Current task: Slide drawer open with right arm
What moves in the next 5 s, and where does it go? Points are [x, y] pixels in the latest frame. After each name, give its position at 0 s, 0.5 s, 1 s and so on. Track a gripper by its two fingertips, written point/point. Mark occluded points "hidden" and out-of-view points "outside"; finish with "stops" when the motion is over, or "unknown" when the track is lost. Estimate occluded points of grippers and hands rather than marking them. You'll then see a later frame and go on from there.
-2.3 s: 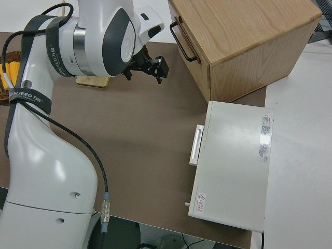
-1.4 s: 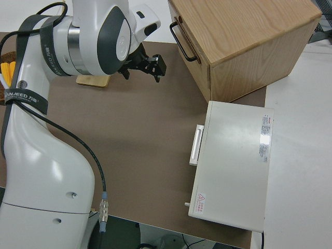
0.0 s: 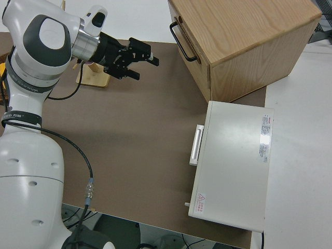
wooden drawer with black handle: [221, 32] [221, 32] [221, 32] [221, 32] [221, 32] [221, 32] [221, 32] [221, 32] [216, 34] [208, 38] [197, 43]
small green carton: hidden hidden hidden hidden hidden hidden hidden hidden hidden [192, 53] [185, 57]
robot's right gripper: [159, 64]/[141, 77] [146, 53]/[138, 72] [142, 40]/[142, 62] [159, 30]/[161, 51] [173, 29]/[175, 50] [175, 32]/[179, 51] [178, 31]/[181, 46] [184, 37]/[185, 41] [184, 37]/[184, 41] [173, 42]/[174, 46] [156, 50]/[158, 54]

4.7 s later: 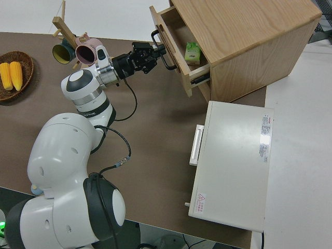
wooden drawer with black handle: [204, 40] [190, 46] [176, 51] [164, 56] [157, 59] stops
small green carton: [192, 53] [178, 60] [164, 66] [152, 72] [144, 75] stops
robot's right gripper: [165, 45]/[166, 49] [147, 54]/[149, 58] [132, 60]/[133, 64] [118, 66]/[120, 70] [112, 69]/[114, 72] [112, 69]/[114, 73] [99, 57]/[110, 73] [98, 61]/[107, 74] [95, 65]/[103, 77] [86, 70]/[87, 81] [88, 73]/[77, 80]

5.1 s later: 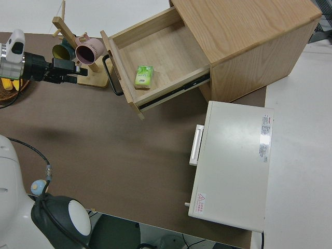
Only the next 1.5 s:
robot's right gripper: [89, 73]/[77, 79] [99, 74]/[78, 76] [123, 74]/[96, 74] [152, 74]/[123, 73]

